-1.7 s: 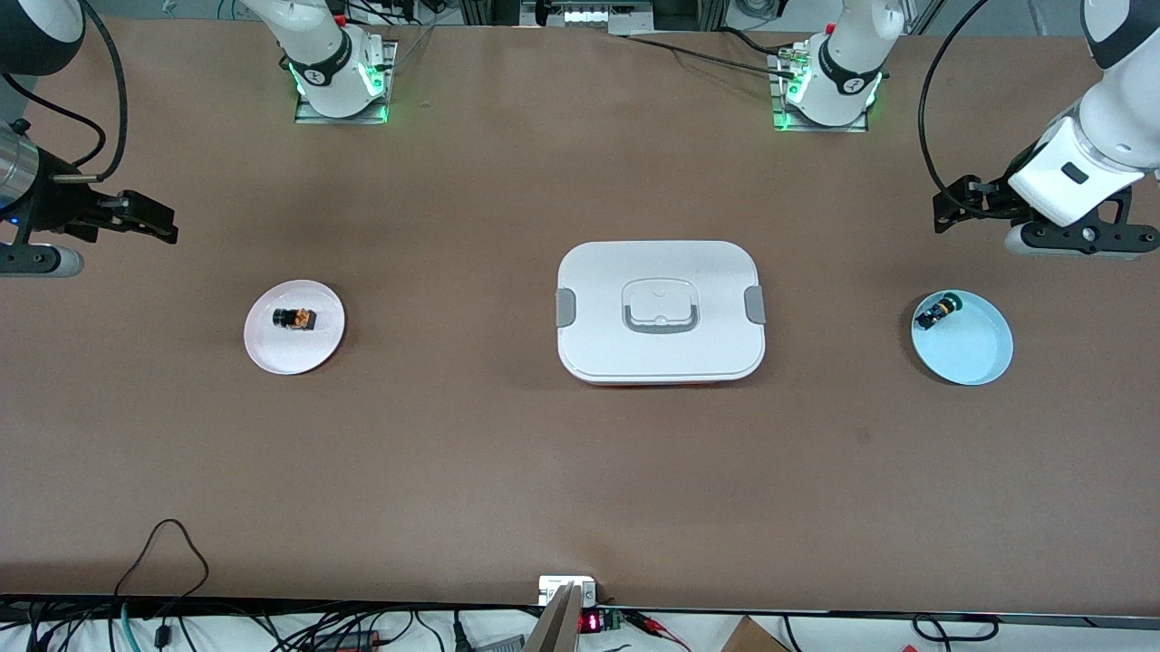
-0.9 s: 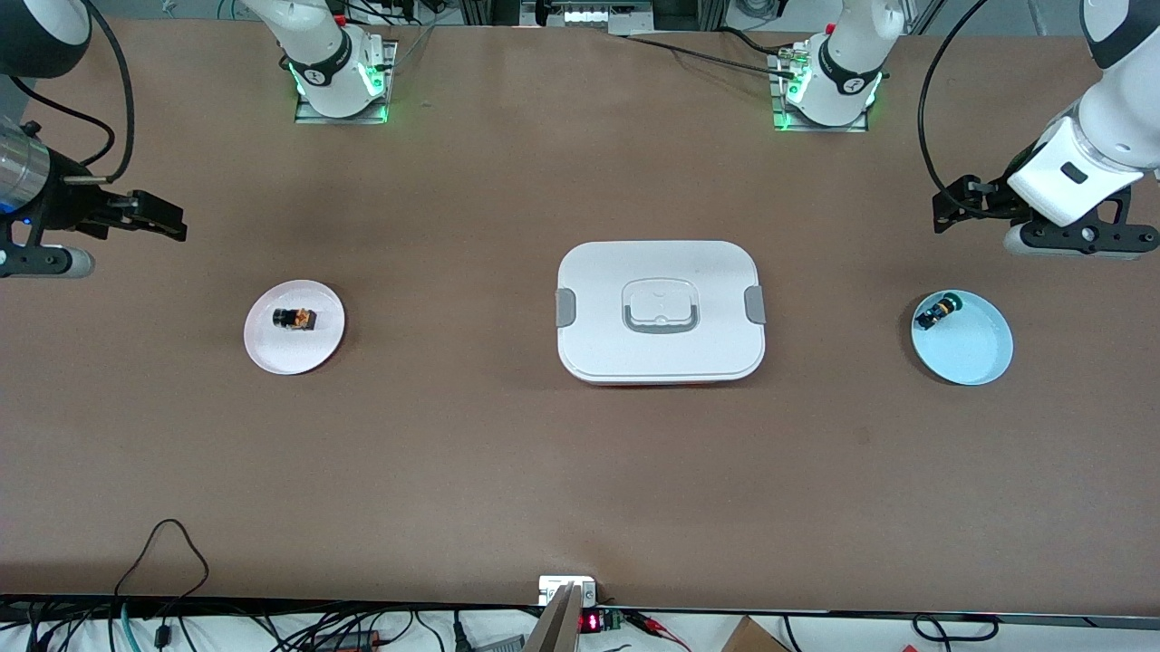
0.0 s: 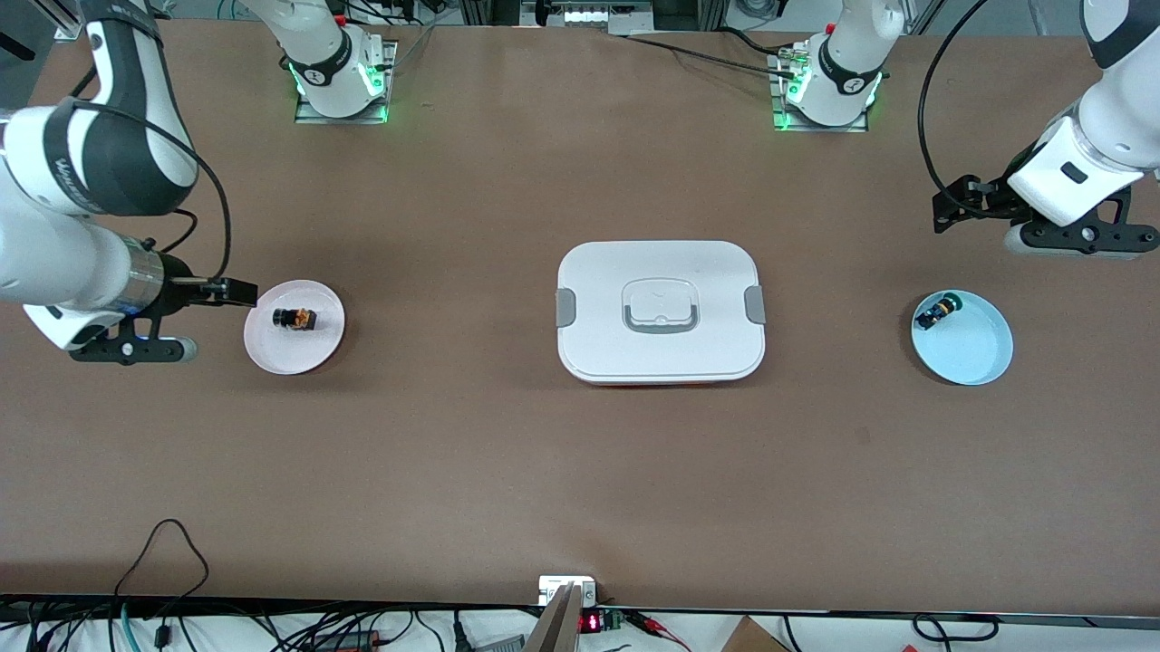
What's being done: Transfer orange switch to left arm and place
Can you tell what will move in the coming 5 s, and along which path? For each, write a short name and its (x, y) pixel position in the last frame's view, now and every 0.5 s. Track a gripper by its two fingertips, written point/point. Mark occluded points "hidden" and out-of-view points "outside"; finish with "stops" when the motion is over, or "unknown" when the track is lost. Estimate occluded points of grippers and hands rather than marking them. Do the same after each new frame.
orange and black switch: (294, 319) (294, 319) (294, 319) (294, 319) (294, 319) (294, 319) (294, 319) (288, 319) (276, 322) (296, 334) (362, 323)
robot's left gripper: (939, 226)/(1010, 230) (941, 226)/(1012, 230) (943, 227)/(1015, 230) (944, 227)/(1017, 230) (943, 228)/(1015, 231) (942, 231)/(1014, 234) (944, 235)/(1016, 238) (946, 234)/(1019, 237) (945, 229)/(1018, 232) (946, 228)/(1018, 231) (896, 232)/(958, 240)
robot's right gripper: (189, 299)/(250, 300) (212, 321)/(268, 323) (246, 323)/(296, 324) (262, 327)/(309, 328) (270, 323)/(316, 325) (271, 321)/(317, 322) (275, 320)/(313, 322) (275, 323)/(309, 323) (247, 333)/(284, 328) (257, 350)/(296, 334) (337, 353)/(370, 322)

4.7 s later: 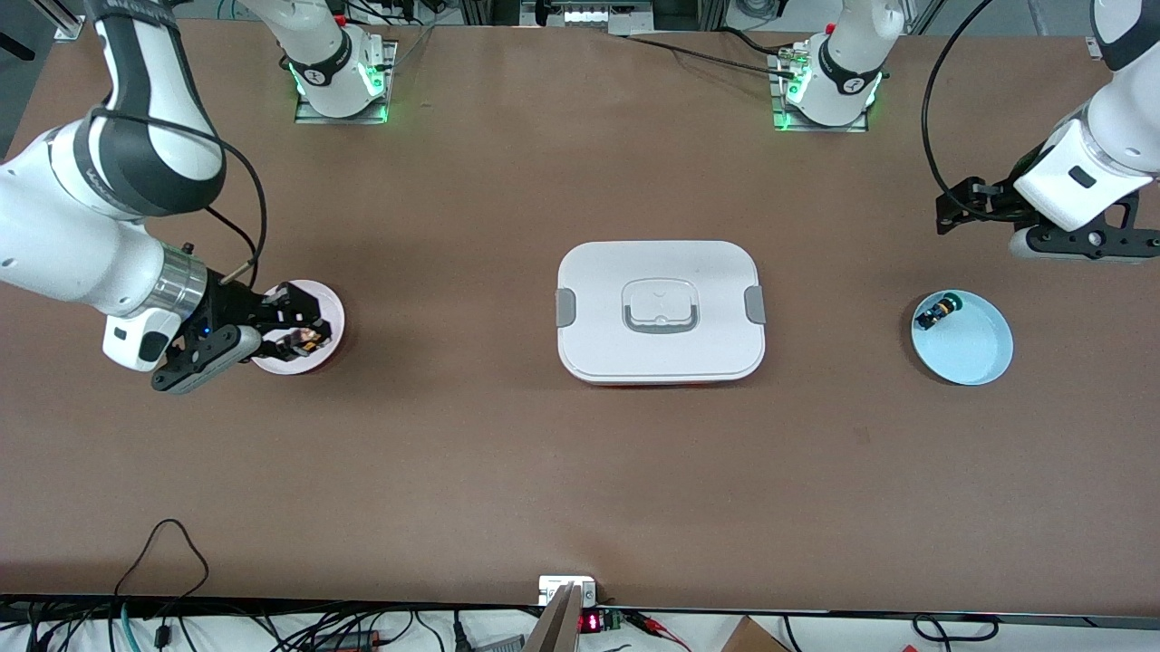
orange and black switch: (304, 339) (405, 312) (506, 284) (603, 258) (637, 247) (649, 246) (654, 246) (651, 250) (650, 248) (654, 248) (682, 257)
robot's left gripper: (940, 228)/(1012, 231) (863, 210)/(917, 221) (797, 189)/(828, 203) (733, 228)/(746, 235) (707, 242)/(710, 254) (658, 218)/(663, 232) (653, 228)/(657, 241) (650, 237)/(652, 244) (650, 237)/(652, 244) (648, 235)/(650, 243) (658, 240)/(663, 249)
robot's right gripper: (291, 353)/(327, 331) (385, 352)/(417, 312) (518, 305)/(535, 253) (609, 286)/(613, 231) (653, 269)/(655, 215) (654, 271)/(657, 217) (661, 271)/(664, 217) (657, 274)/(661, 221) (657, 277)/(662, 222) (648, 289)/(657, 218) (595, 322)/(610, 251)

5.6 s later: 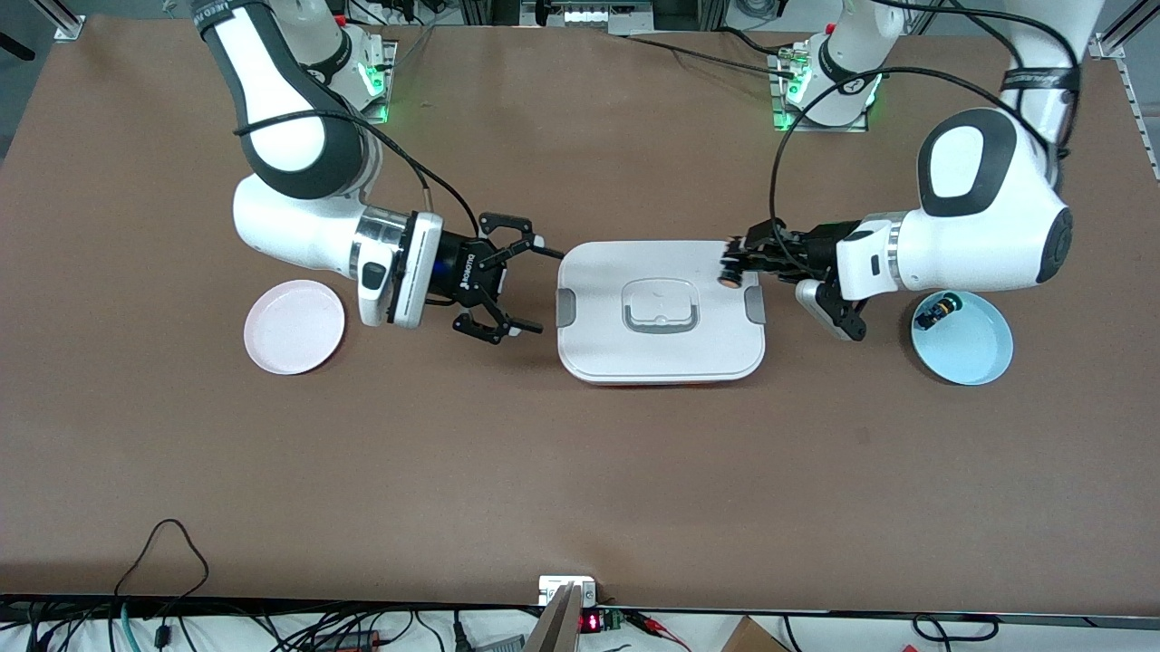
orange and black switch: (732, 264) (834, 290) hidden (970, 360) (971, 358) (974, 353) stops
robot's left gripper: (733, 248)/(747, 261) (844, 269)/(861, 287) (922, 312)/(931, 334) (983, 342)/(988, 364) (993, 343)/(995, 363) (984, 329)/(987, 362) (1000, 306)/(1011, 357) (998, 272)/(1025, 322) (971, 242)/(1016, 279) (956, 223)/(1013, 255) (938, 231)/(1009, 241)
robot's right gripper: (542, 326)/(562, 259) (492, 317)/(523, 264) (418, 269)/(463, 244) (264, 249)/(327, 241) (119, 284)/(192, 286) (118, 280)/(186, 282) (123, 264)/(190, 265) (104, 243)/(174, 244) stops

